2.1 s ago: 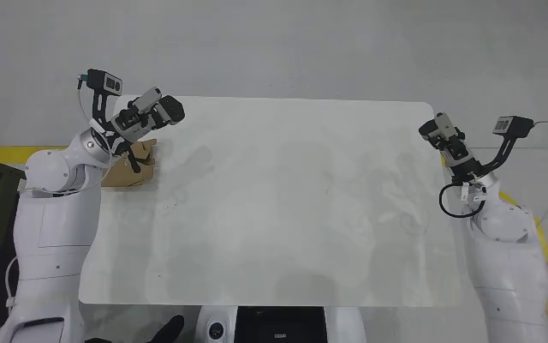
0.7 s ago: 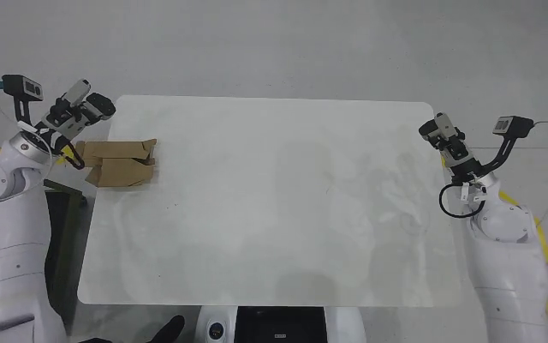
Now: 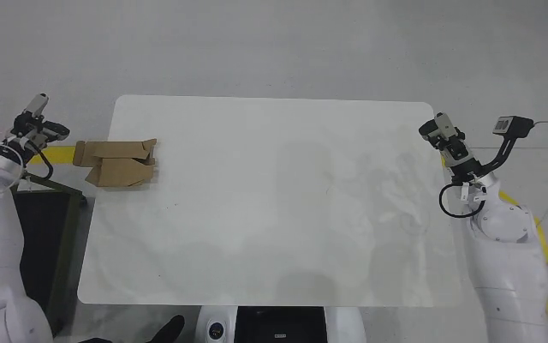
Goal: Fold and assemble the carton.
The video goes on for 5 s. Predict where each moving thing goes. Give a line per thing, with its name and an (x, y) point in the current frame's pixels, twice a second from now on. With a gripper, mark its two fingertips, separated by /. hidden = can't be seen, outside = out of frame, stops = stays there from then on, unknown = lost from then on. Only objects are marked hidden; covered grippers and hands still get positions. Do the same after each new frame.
brown cardboard carton: (118, 163) (118, 163) (119, 158) (120, 151) (118, 128) (126, 90) (181, 96) (218, 124) (224, 143) (236, 166) (247, 183)
robot's left gripper: (61, 125)/(41, 94) (53, 161)/(47, 129) (77, 172)/(74, 142) (87, 159)/(84, 138) (80, 123)/(79, 123) (78, 63)/(78, 62) (147, 59)/(147, 59) (200, 81)/(200, 81) (206, 95)/(206, 95) (233, 118)/(233, 118) (250, 134)/(250, 134)
robot's right gripper: (441, 115)/(428, 117) (441, 115)/(428, 117) (441, 115)/(428, 117) (441, 115)/(428, 117) (441, 115)/(428, 117) (441, 115)/(428, 117) (441, 115)/(428, 117) (441, 115)/(428, 117) (382, 129)/(365, 132) (347, 141)/(325, 149) (308, 139)/(297, 148)

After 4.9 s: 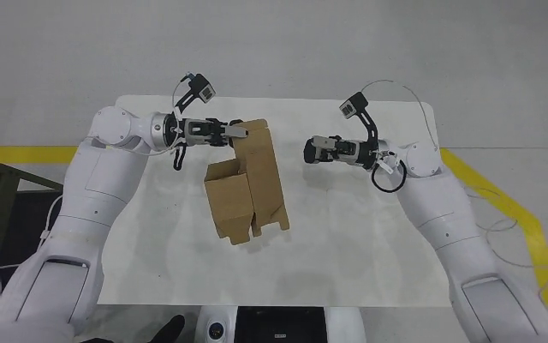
brown cardboard carton: (247, 184) (248, 180) (250, 179) (255, 186) (255, 187) (253, 185) (267, 149) (273, 140) (279, 131) (284, 122) (279, 126)
robot's left gripper: (249, 133)/(249, 133) (248, 127)/(248, 127) (252, 130)/(252, 130) (261, 137)/(261, 137) (262, 139)/(262, 139) (257, 125)/(250, 113) (237, 129)/(227, 112) (251, 146)/(247, 132) (258, 139)/(256, 127) (259, 133)/(255, 125) (260, 132)/(260, 132)
robot's right gripper: (315, 140)/(302, 149) (306, 135)/(294, 144) (287, 151)/(279, 156) (271, 162)/(267, 164) (262, 165)/(262, 165) (262, 162)/(262, 162) (283, 127)/(283, 127) (298, 108)/(298, 108) (303, 106)/(302, 106) stops

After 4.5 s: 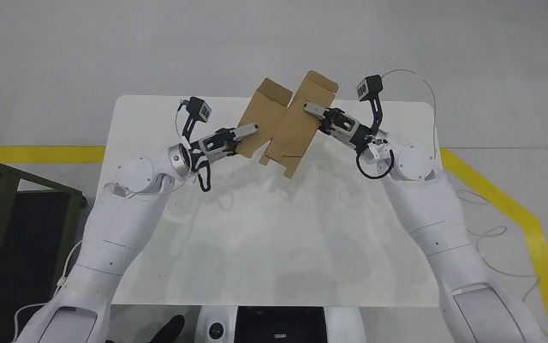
brown cardboard carton: (284, 122) (279, 126) (274, 130) (274, 153) (275, 182) (274, 184) (274, 187) (273, 183) (279, 167) (285, 157) (283, 160)
robot's left gripper: (259, 133)/(255, 125) (260, 132)/(260, 132) (246, 127)/(246, 127) (234, 159)/(234, 159) (246, 177)/(246, 176) (246, 181)/(246, 181) (246, 180)/(246, 180) (244, 179)/(244, 179) (240, 167)/(230, 149) (246, 158)/(232, 138) (245, 151)/(229, 133)
robot's right gripper: (304, 105)/(304, 105) (306, 105)/(306, 105) (330, 112)/(317, 124) (327, 153)/(319, 158) (324, 167)/(318, 170) (316, 178)/(310, 180) (304, 183)/(302, 183) (301, 183)/(301, 183) (310, 166)/(310, 166) stops

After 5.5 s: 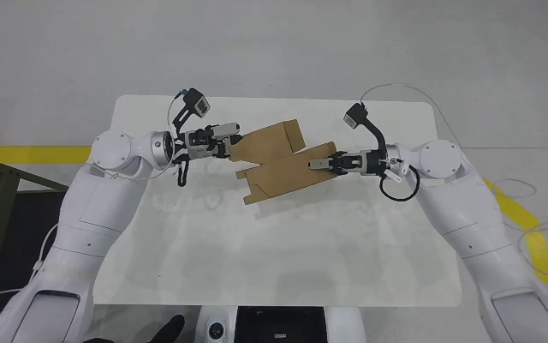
brown cardboard carton: (280, 162) (279, 163) (279, 163) (279, 163) (276, 162) (268, 160) (265, 162) (270, 167) (273, 169) (275, 171) (279, 173)
robot's left gripper: (246, 147)/(236, 126) (246, 149)/(239, 131) (246, 152)/(246, 142) (252, 155)/(253, 150) (251, 153)/(251, 153) (250, 149)/(250, 149) (250, 158)/(250, 158) (254, 164)/(254, 164) (257, 166)/(257, 166) (258, 166)/(258, 166) (260, 171)/(260, 171)
robot's right gripper: (308, 164)/(308, 164) (306, 165)/(306, 165) (306, 165)/(306, 165) (305, 165)/(305, 165) (305, 166)/(305, 166) (318, 154)/(322, 153) (320, 167)/(304, 154) (298, 163)/(287, 158) (297, 156)/(290, 155) (290, 159)/(285, 159) (284, 161)/(280, 163)

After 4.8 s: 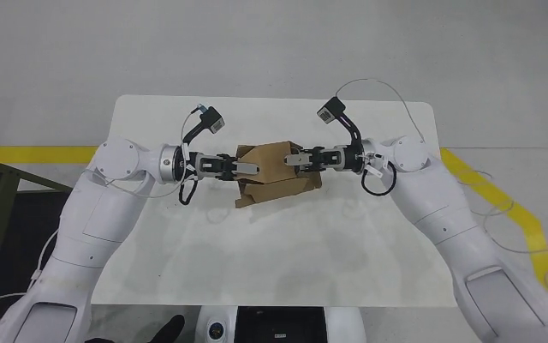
brown cardboard carton: (277, 172) (282, 175) (284, 174) (287, 172) (289, 172) (288, 174) (288, 175) (286, 178) (281, 186) (286, 167) (289, 152)
robot's left gripper: (260, 170)/(260, 170) (261, 173)/(261, 173) (262, 175)/(262, 175) (259, 175)/(254, 168) (260, 172)/(239, 153) (277, 175)/(267, 161) (266, 166)/(251, 149) (255, 161)/(244, 146) (257, 162)/(245, 147) (254, 163)/(242, 149) (263, 177)/(253, 165)
robot's right gripper: (287, 160)/(282, 162) (281, 163)/(277, 165) (277, 166)/(277, 166) (278, 165)/(278, 165) (278, 164)/(278, 164) (273, 166)/(273, 166) (284, 159)/(284, 159) (278, 172)/(278, 172) (271, 180)/(271, 180) (279, 163)/(279, 163) (284, 143)/(284, 143)

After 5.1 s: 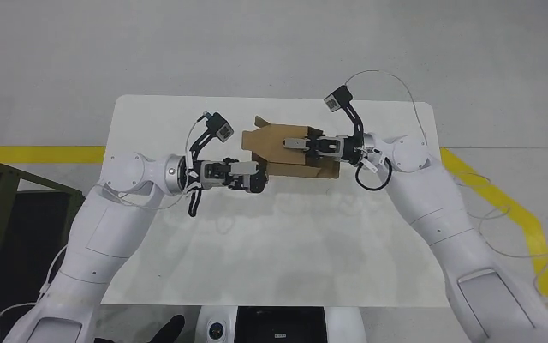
brown cardboard carton: (289, 150) (293, 151) (294, 151) (292, 151) (288, 153) (282, 157) (278, 159) (276, 159) (277, 158) (288, 144) (290, 141)
robot's left gripper: (266, 179)/(256, 167) (264, 173)/(252, 158) (225, 154)/(220, 138) (240, 165)/(245, 155) (247, 165)/(251, 155) (251, 163)/(254, 152) (253, 163)/(256, 152) (255, 164)/(258, 153) (257, 166)/(259, 155) (243, 159)/(242, 147) (252, 172)/(257, 167)
robot's right gripper: (283, 142)/(283, 142) (284, 143)/(284, 143) (291, 147)/(291, 147) (291, 144)/(291, 144) (285, 149)/(285, 149) (279, 154)/(278, 154) (274, 157)/(274, 157) (272, 158)/(272, 158) (274, 157)/(274, 157) (289, 141)/(289, 141) (286, 142)/(286, 142)

